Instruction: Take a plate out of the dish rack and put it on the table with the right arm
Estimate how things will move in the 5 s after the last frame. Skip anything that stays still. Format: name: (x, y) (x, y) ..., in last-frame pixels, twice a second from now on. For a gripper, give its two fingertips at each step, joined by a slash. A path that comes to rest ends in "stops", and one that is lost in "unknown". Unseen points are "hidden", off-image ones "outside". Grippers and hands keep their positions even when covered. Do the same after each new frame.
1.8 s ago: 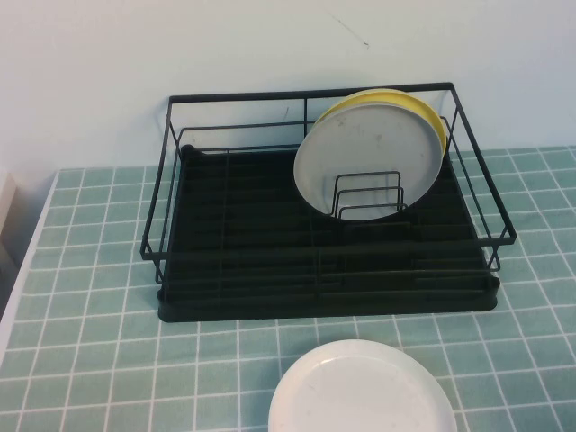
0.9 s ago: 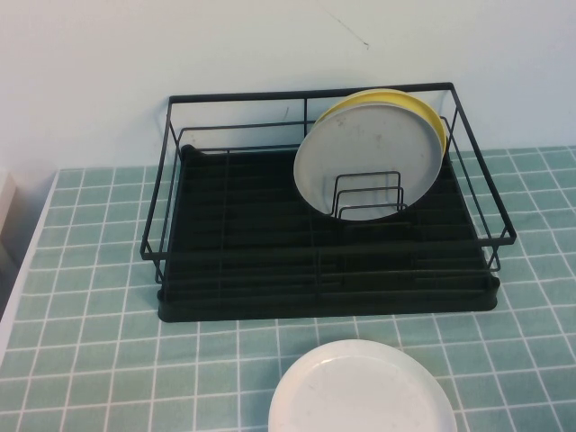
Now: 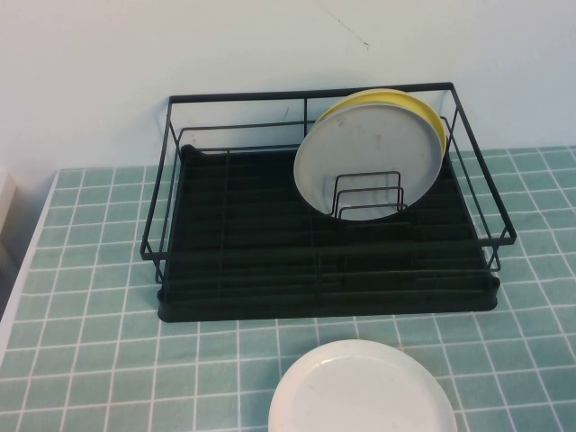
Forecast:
gray plate: (368, 162) (368, 162) (368, 162) (368, 162) (368, 162) (368, 162) (367, 163) (388, 110) (401, 117) (372, 364) (369, 383)
robot's right gripper: outside outside (544, 200)/(544, 200) (474, 134)/(475, 129) (419, 146)/(426, 109) (402, 133)/(409, 97) (397, 129)/(403, 105) (413, 74)/(415, 68) (501, 23)/(507, 17) (458, 364)/(463, 363) (447, 378)/(451, 376)

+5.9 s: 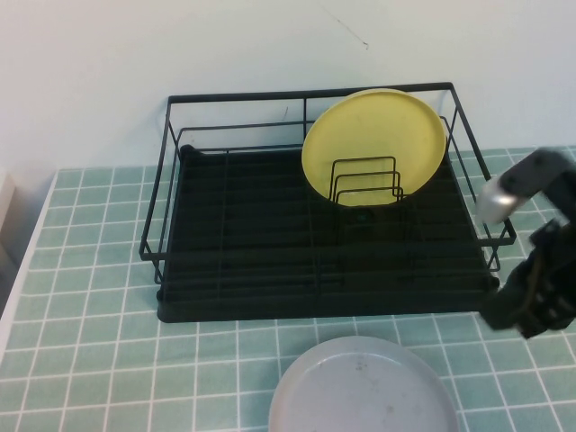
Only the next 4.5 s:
robot's right gripper: (484, 320)/(492, 312) outside outside outside outside outside stops

